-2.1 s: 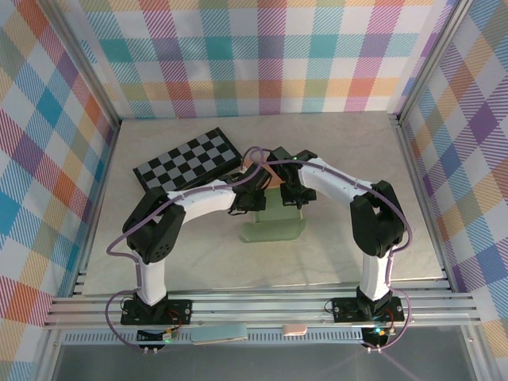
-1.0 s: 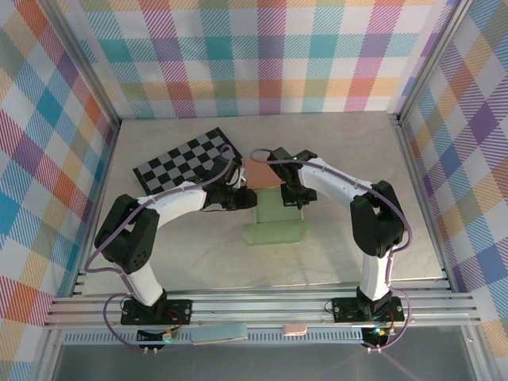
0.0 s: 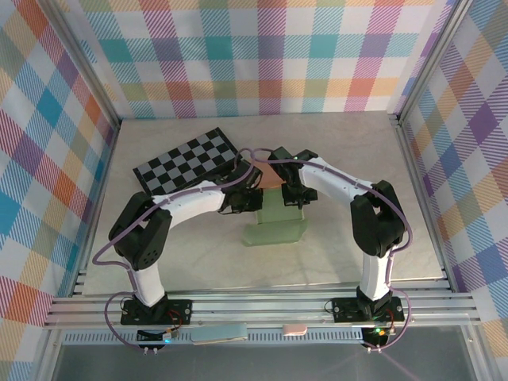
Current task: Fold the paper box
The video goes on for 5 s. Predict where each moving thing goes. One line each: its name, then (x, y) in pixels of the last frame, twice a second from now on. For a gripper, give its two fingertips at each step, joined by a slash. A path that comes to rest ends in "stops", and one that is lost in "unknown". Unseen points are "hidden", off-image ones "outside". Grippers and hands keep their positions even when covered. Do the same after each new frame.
robot's left gripper: (256, 205)/(256, 205) (256, 206)/(267, 205) (251, 221)/(258, 220) (254, 217)/(257, 216) (257, 216)/(257, 216) (250, 217)/(257, 217) (253, 219)/(256, 219) (245, 218)/(254, 218) (248, 213)/(256, 213) (249, 216)/(257, 216) (245, 193)/(260, 192)

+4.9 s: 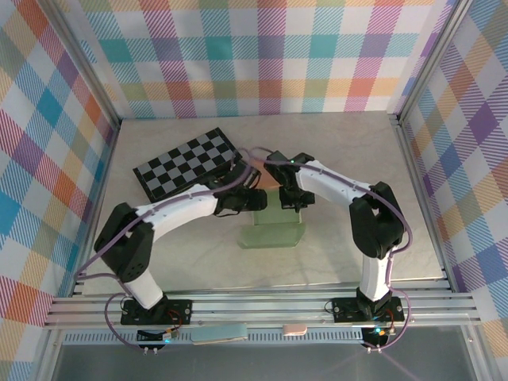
light green paper box: (274, 220) (294, 210) (304, 206) (300, 206) (302, 206) (303, 206) (303, 206) (300, 210) (295, 205) (294, 198) (293, 197)
robot's left gripper: (248, 202)/(262, 202) (212, 154)/(238, 143) (222, 161)/(244, 148) (231, 172)/(252, 163) (236, 177)/(252, 172) (232, 170)/(246, 168) (222, 177)/(235, 177) (223, 180)/(236, 179) (223, 183)/(236, 181) (223, 199)/(238, 196) (223, 202)/(238, 199)
robot's right gripper: (300, 204)/(301, 204) (326, 212)/(327, 212) (320, 234)/(320, 235) (313, 224)/(315, 231) (315, 204)/(321, 221) (281, 170)/(297, 176) (273, 185)/(282, 185) (281, 182)/(281, 182) (304, 173)/(304, 173) (307, 170)/(307, 170) (307, 169)/(307, 172)

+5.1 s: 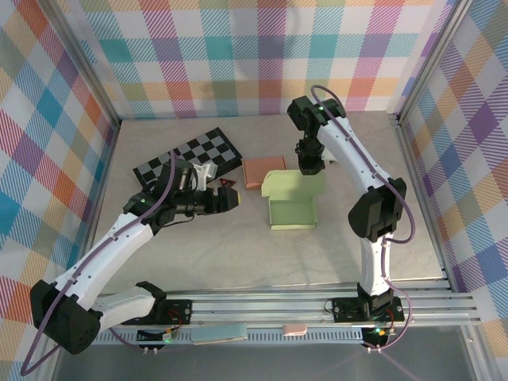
light green paper box: (293, 197) (293, 195) (293, 194) (293, 194) (292, 194) (291, 194) (290, 192) (289, 190) stops
robot's left gripper: (224, 203)/(239, 200) (227, 200)/(243, 197) (242, 197)/(260, 196) (248, 188)/(265, 190) (254, 183)/(269, 185) (260, 183)/(270, 184) (265, 185)/(268, 185) (249, 176)/(262, 177) (260, 171)/(268, 171) (267, 176)/(268, 176) (265, 175)/(265, 175)
robot's right gripper: (307, 168)/(308, 172) (320, 140)/(327, 157) (327, 173)/(341, 179) (321, 187)/(333, 188) (318, 185)/(328, 186) (315, 182)/(321, 182) (315, 182)/(315, 182) (315, 181)/(315, 181) (315, 181)/(315, 181) (312, 181)/(312, 181) (309, 179)/(309, 179)

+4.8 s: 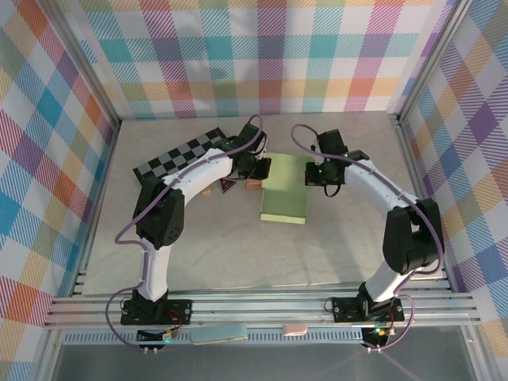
light green paper box: (286, 187) (284, 193) (283, 198) (283, 201) (285, 204) (288, 199) (290, 194) (281, 194) (276, 196) (275, 197) (272, 199)
robot's left gripper: (265, 175)/(265, 175) (264, 179)/(264, 179) (265, 182)/(265, 182) (265, 187)/(265, 187) (267, 192)/(267, 192) (266, 195)/(266, 195) (265, 192)/(265, 192) (258, 188)/(258, 188) (254, 185)/(254, 185) (254, 180)/(254, 180) (256, 179)/(256, 179)
robot's right gripper: (310, 179)/(310, 179) (309, 186)/(309, 186) (308, 189)/(308, 189) (307, 192)/(307, 192) (308, 198)/(311, 199) (300, 196)/(314, 201) (314, 171)/(327, 178) (321, 148)/(331, 158) (294, 169)/(302, 179) (293, 176)/(301, 185) (289, 186)/(296, 195)

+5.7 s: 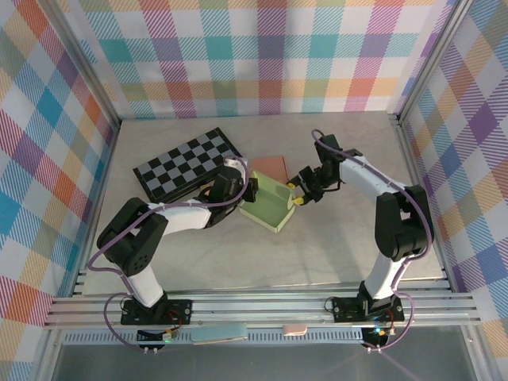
light green paper box: (268, 201) (267, 204) (266, 207) (266, 208) (262, 211) (259, 216) stops
robot's left gripper: (255, 181)/(256, 181) (251, 189)/(255, 190) (253, 192)/(256, 192) (253, 199)/(257, 198) (247, 209)/(255, 206) (245, 214)/(254, 211) (245, 212)/(254, 208) (241, 218)/(249, 216) (233, 218)/(248, 216) (221, 206)/(240, 202) (197, 190)/(213, 177)
robot's right gripper: (287, 191)/(292, 200) (286, 197)/(290, 202) (287, 201)/(290, 206) (287, 203)/(290, 206) (284, 205)/(287, 207) stops

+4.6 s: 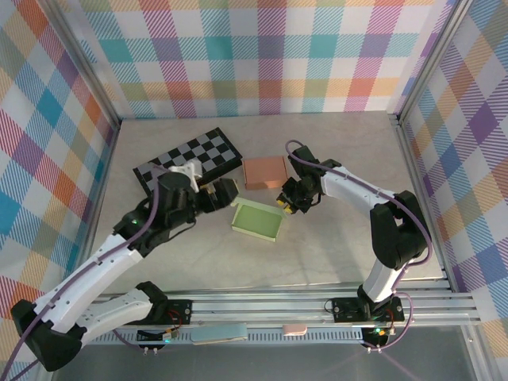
robot's left gripper: (211, 194)/(234, 186) (206, 190)/(220, 178) (227, 198)/(238, 189) (233, 202)/(243, 194) (235, 204)/(242, 199) (236, 203)/(241, 199) (235, 202)/(240, 197) (235, 195)/(239, 191) (233, 203)/(238, 199) (231, 213)/(236, 210) (230, 218)/(236, 215)

